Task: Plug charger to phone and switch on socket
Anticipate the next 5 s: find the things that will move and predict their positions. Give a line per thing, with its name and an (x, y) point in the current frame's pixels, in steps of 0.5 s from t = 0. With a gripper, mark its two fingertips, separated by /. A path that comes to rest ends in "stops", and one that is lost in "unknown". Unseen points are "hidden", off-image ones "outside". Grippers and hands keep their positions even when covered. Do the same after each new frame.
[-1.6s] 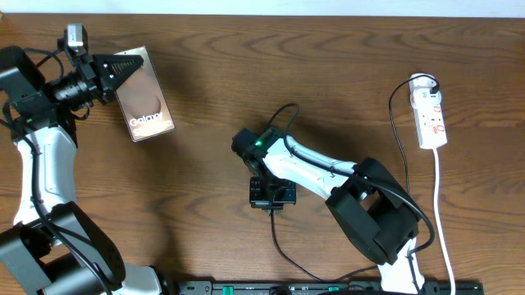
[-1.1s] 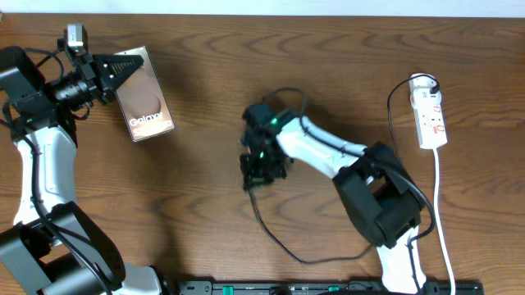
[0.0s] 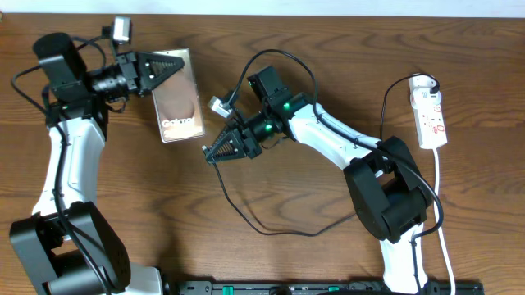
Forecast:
Galaxy smartphone: (177, 95) (178, 85) (179, 76) (180, 73) stops
black charger cable: (332, 225) (330, 219) (327, 212) (326, 209) stops
robot's left gripper: (184, 62)/(184, 62) (180, 49)/(180, 48) (175, 40)/(176, 40) (178, 41)/(178, 41) (179, 42)/(179, 42) (181, 42)/(182, 42) stops
robot's right gripper: (207, 158)/(207, 158) (202, 145)/(202, 145) (199, 139)/(199, 139) (199, 133)/(199, 133) (200, 131)/(200, 131) (200, 131)/(200, 131) (200, 131)/(200, 131) (200, 131)/(200, 131) (200, 131)/(200, 131) stops

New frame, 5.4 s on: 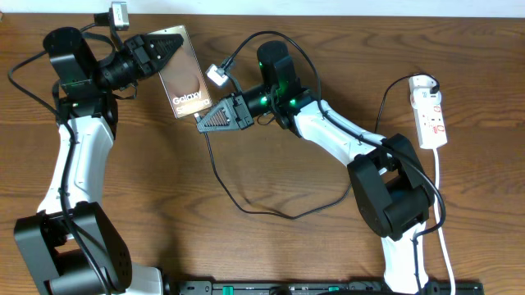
Galaxy smartphone: (182, 71) (181, 70) (181, 70) (179, 70) (180, 70) (179, 70) (178, 70) (173, 68) (171, 69) (134, 74) (119, 76)
black charger cable: (326, 206) (326, 205) (326, 205) (326, 205) (326, 205) (326, 205) (326, 204) (326, 204) (326, 204) (346, 226) (368, 237)
robot's left gripper: (182, 39)/(183, 39) (181, 38)/(181, 37) (180, 37)/(181, 37) (178, 38)/(178, 38) (179, 39)/(179, 39) (179, 40)/(179, 39) (177, 38)/(177, 38) (175, 37)/(175, 37) (168, 37)/(169, 36) (112, 41)/(112, 41) (115, 44)/(115, 43)
robot's right gripper: (199, 127)/(199, 127) (198, 126)/(198, 126) (198, 125)/(198, 125) (198, 125)/(198, 125) (199, 126)/(199, 126) (199, 126)/(199, 126) (197, 124)/(197, 124) (196, 120)/(196, 120) (197, 121)/(197, 121) (223, 134)/(223, 134) (296, 137)/(309, 141)

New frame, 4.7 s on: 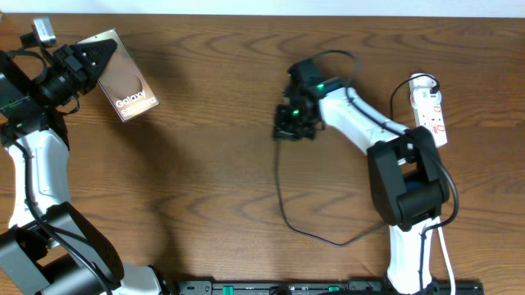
Galaxy smartphone: (119, 75) (120, 76) (120, 76) (120, 77) (120, 77) (120, 77) (120, 77) (120, 77) (120, 77) (122, 79) (139, 79)
black charger cable: (361, 236) (373, 238) (375, 238) (374, 238) (374, 238) (374, 239) (374, 240) (377, 245) (378, 250) (355, 236) (339, 223)
robot's left gripper: (114, 43)/(114, 42) (115, 44)/(115, 43) (115, 44)/(116, 43) (116, 44)/(116, 44) (116, 45)/(117, 44) (116, 45)/(116, 44) (116, 45)/(117, 44) (116, 45)/(117, 44) (116, 45)/(117, 44) (118, 46)/(118, 45) (145, 47)/(146, 46)
robot's right gripper: (275, 136)/(275, 136) (285, 134)/(317, 143) (285, 141)/(307, 148) (294, 140)/(303, 143) (296, 141)/(300, 143) (298, 143)/(298, 143) (300, 148)/(300, 148) (304, 159)/(304, 159) (306, 166)/(306, 166) (237, 145)/(237, 145) (217, 153)/(217, 153)

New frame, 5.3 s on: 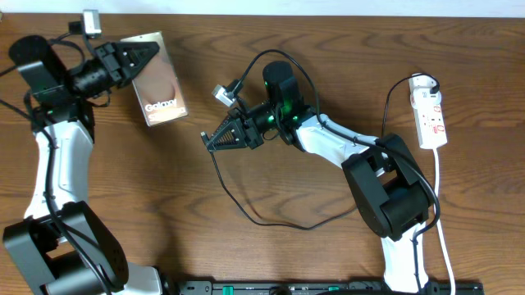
Galaxy smartphone: (155, 79) (174, 72) (175, 66) (175, 63) (180, 64) (182, 65) stops
black charger cable: (333, 218) (328, 214) (326, 210) (326, 208) stops
robot's left gripper: (158, 47)/(158, 46) (179, 41)/(179, 41) (173, 30)/(173, 29) (176, 31)/(177, 31) (178, 32)/(179, 32) (187, 33)/(188, 33) (187, 33)/(188, 33) (187, 33)/(188, 33) (193, 33)/(194, 33) (191, 33)/(192, 33) (189, 32)/(189, 32)
robot's right gripper: (209, 148)/(209, 148) (203, 144)/(203, 144) (201, 137)/(201, 137) (201, 134)/(201, 134) (200, 134)/(200, 134) (201, 130)/(201, 130) (205, 125)/(205, 125) stops

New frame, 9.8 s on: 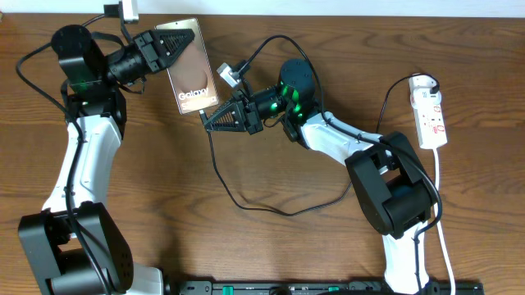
Galaxy smartphone: (188, 66) (188, 66) (188, 67) (188, 67) (182, 67) (150, 65) (133, 65) stops
black charger cable: (326, 204) (326, 204) (326, 204) (327, 204) (329, 204) (334, 207) (345, 215) (373, 230) (386, 242) (389, 251) (390, 253)
robot's left gripper: (193, 34)/(193, 34) (193, 34)/(193, 34) (194, 35)/(194, 35) (194, 36)/(195, 36) (195, 35)/(195, 35) (155, 29)/(156, 29) (128, 32)/(129, 32) (130, 34)/(131, 33) stops
robot's right gripper: (207, 126)/(207, 126) (207, 126)/(207, 126) (207, 127)/(207, 127) (207, 127)/(207, 127) (210, 121)/(210, 121) (216, 121)/(216, 121) (244, 124)/(244, 124) (302, 139)/(302, 139) (314, 150)/(314, 150) (307, 171)/(307, 171) (306, 178)/(306, 178)

